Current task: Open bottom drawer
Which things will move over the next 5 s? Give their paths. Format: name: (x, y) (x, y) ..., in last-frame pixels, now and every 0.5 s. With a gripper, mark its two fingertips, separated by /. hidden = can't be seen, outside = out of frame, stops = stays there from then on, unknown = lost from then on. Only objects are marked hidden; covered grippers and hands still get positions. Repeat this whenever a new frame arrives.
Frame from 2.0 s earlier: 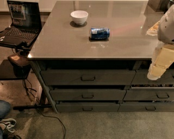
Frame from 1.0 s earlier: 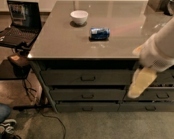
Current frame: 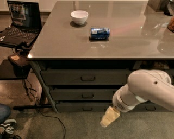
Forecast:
robot gripper with yellow fingers: (103, 125)/(115, 94) (104, 130)/(116, 102) (105, 135)/(117, 110) (106, 133)/(118, 108) (104, 130)/(118, 107) (102, 127)/(118, 105) (102, 127)/(117, 105) (97, 124)/(114, 106) (95, 124)/(112, 108) (94, 124)/(112, 109) (95, 127)/(113, 114)

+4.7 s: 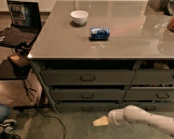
robot gripper with yellow fingers: (94, 124)/(112, 109) (96, 128)/(113, 117) (97, 129)/(113, 118) (95, 127)/(111, 114) (94, 124)/(108, 110) (95, 123)/(108, 109) (95, 122)/(107, 108) (96, 121)/(108, 105) (98, 119)/(109, 103) (100, 118)/(108, 102) (100, 118)/(108, 101)

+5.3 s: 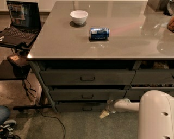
robot gripper with yellow fingers: (100, 118)/(108, 102) (101, 123)/(108, 103) (101, 123)/(109, 103) (101, 123)/(109, 103) (101, 122)/(109, 103) (101, 122)/(108, 103) (101, 122)/(108, 102) (101, 122)/(107, 102) (100, 122)/(106, 102) (100, 122)/(105, 102) (101, 119)/(105, 103)

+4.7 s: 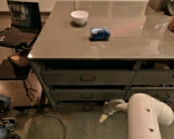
dark gray drawer with black handle: (88, 106) (88, 106) (88, 107) (88, 108) (87, 108) (87, 109) (87, 110) (87, 111) (88, 112) stops
robot gripper with yellow fingers: (100, 122)/(105, 102) (101, 117)/(105, 103) (101, 113)/(105, 104) (102, 112)/(104, 105) (102, 112)/(104, 107) (102, 113)/(104, 108) (102, 114)/(104, 109) (102, 117)/(104, 111) (103, 119)/(104, 113) (103, 121)/(105, 114) (103, 122)/(105, 115)

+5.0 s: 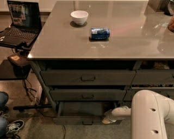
dark gray drawer with black handle: (88, 113) (88, 115) (88, 117) (88, 118) (88, 118) (88, 118) (88, 118) (88, 119) stops
robot gripper with yellow fingers: (103, 122)/(105, 115) (103, 125)/(105, 118) (104, 128)/(106, 120) (105, 130)/(106, 122) (105, 130)/(106, 122) (105, 131)/(106, 123) (105, 131)/(107, 123) (105, 132)/(107, 124) (105, 133)/(107, 125) (105, 134)/(107, 126) (105, 134)/(107, 126)

